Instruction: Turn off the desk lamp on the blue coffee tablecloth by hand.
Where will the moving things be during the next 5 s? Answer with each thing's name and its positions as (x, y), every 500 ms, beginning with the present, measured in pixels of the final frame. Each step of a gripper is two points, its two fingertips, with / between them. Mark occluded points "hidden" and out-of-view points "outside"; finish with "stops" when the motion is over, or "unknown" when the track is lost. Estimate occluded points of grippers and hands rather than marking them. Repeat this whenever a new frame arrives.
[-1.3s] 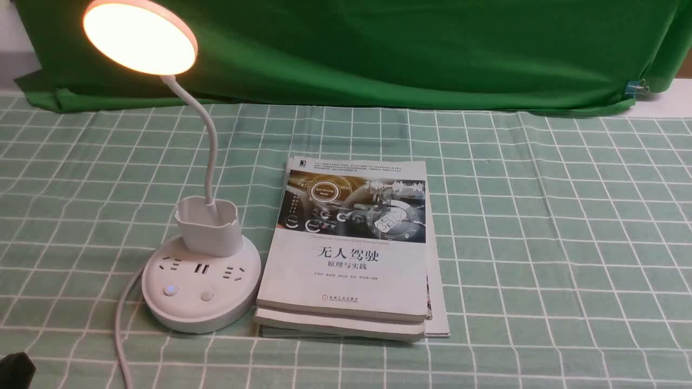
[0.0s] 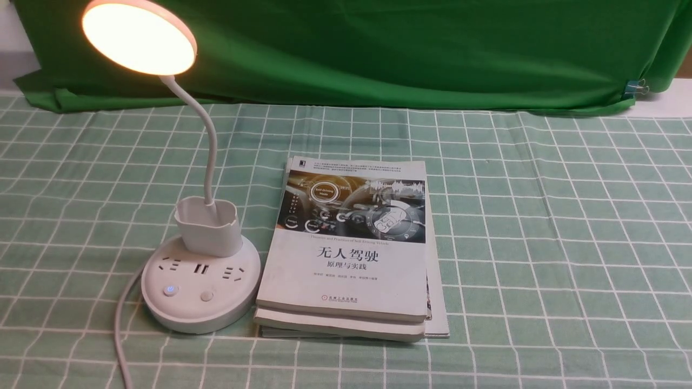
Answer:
robot's left gripper: outside (114, 336)/(115, 336) (194, 307)/(195, 307) (210, 298)/(211, 298) (212, 296)/(212, 297) (211, 297)/(212, 297) (208, 295)/(209, 295) (214, 282)/(214, 282) (209, 293)/(210, 294) (148, 243)/(149, 243) (86, 336)/(89, 337)

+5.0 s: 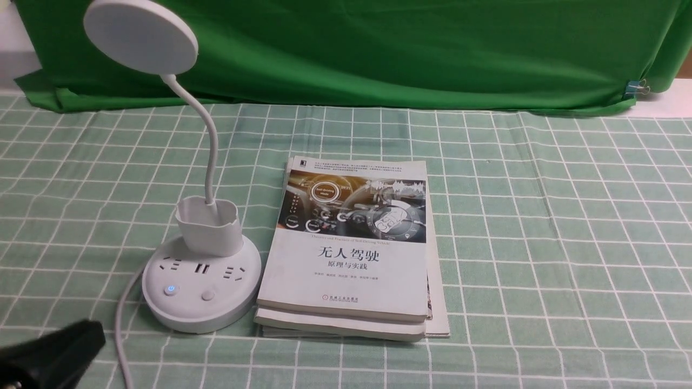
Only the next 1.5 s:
robot's left gripper: (86, 336)/(89, 337) outside (12, 372)/(15, 372) (7, 370)/(10, 370)

